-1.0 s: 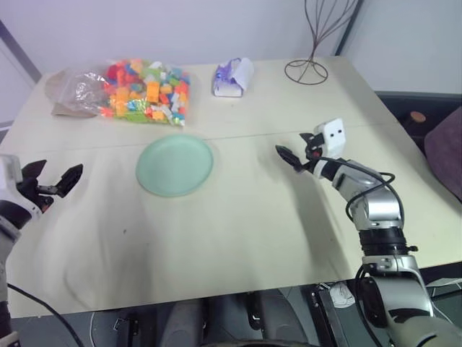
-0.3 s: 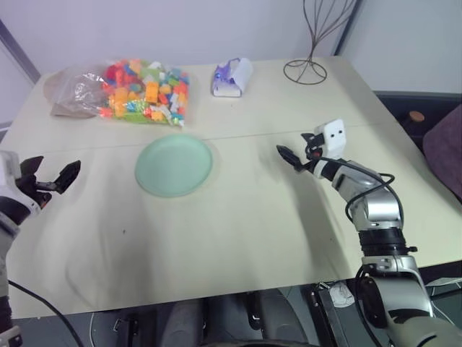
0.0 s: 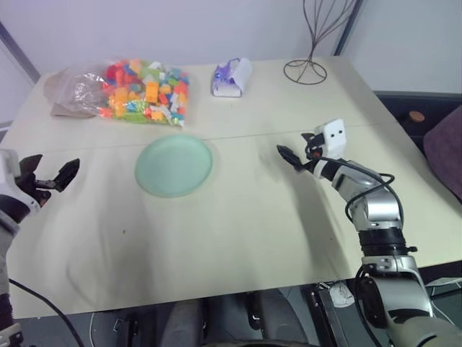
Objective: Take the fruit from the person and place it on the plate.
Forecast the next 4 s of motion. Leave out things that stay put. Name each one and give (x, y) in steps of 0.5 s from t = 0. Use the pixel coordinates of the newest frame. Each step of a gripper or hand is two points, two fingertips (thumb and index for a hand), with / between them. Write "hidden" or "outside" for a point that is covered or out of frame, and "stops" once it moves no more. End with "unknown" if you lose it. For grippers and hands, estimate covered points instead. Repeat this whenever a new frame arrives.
green and yellow mango: hidden hidden (308, 69) (227, 86) (195, 101) (185, 104) (182, 101) (175, 116) (167, 149)
left gripper: (79, 158)/(43, 154) (82, 158)/(45, 153) (84, 159)/(48, 154) (85, 159)/(49, 153) (86, 158)/(51, 152) (116, 133)/(91, 117) (184, 129)/(164, 113) (192, 134)/(175, 118) (177, 164)/(166, 144)
right gripper: (276, 145)/(300, 134) (276, 145)/(301, 134) (277, 145)/(302, 134) (275, 146)/(296, 133) (272, 147)/(288, 132) (269, 147)/(284, 132) (268, 144)/(286, 131) (268, 146)/(287, 133) (264, 148)/(284, 135)
person's hand: outside outside (320, 64)/(292, 67) (240, 82)/(212, 79) (207, 100)/(178, 94) (197, 103)/(168, 100) (194, 101)/(164, 93) (238, 110)/(212, 97) (357, 121)/(341, 108)

